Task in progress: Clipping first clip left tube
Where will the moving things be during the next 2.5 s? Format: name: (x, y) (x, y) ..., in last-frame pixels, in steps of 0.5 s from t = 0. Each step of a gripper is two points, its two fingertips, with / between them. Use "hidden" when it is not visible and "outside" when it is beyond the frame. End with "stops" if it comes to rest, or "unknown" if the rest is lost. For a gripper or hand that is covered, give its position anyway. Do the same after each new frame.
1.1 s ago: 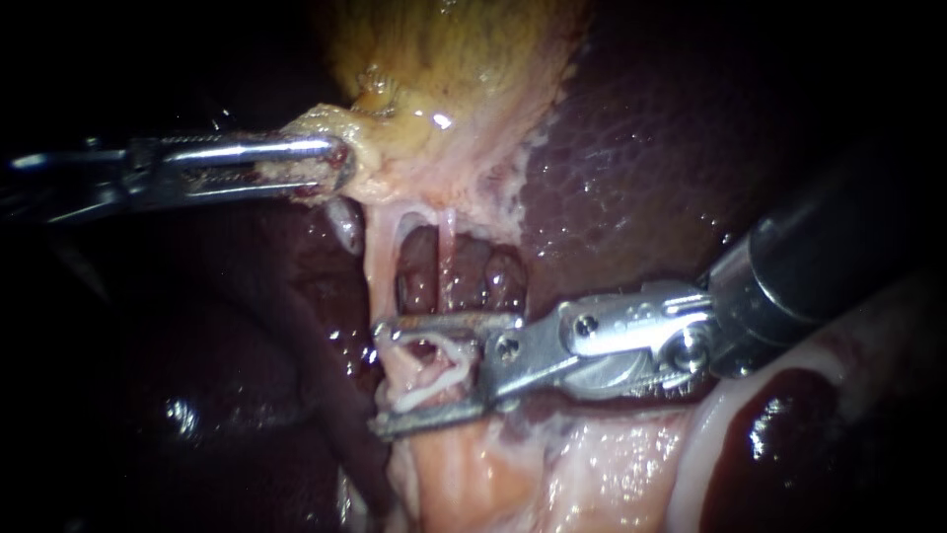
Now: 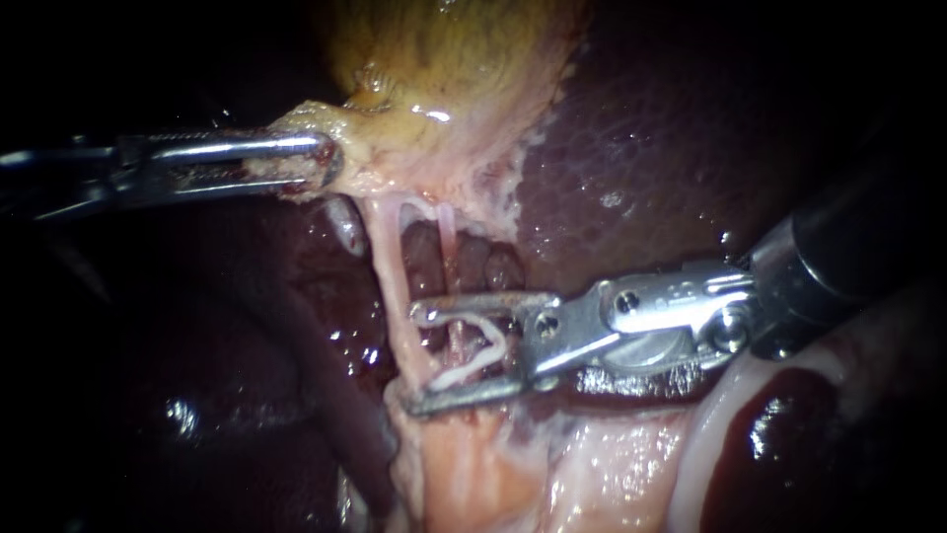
white surgical clip: (466, 351) (448, 345) (401, 357) (394, 409) (392, 404) (383, 397)
right gripper: (414, 311)/(405, 407) (416, 305)/(391, 394) (354, 323)/(340, 410) (341, 377)/(331, 461) (339, 383)/(330, 442) (327, 388)/(326, 410)

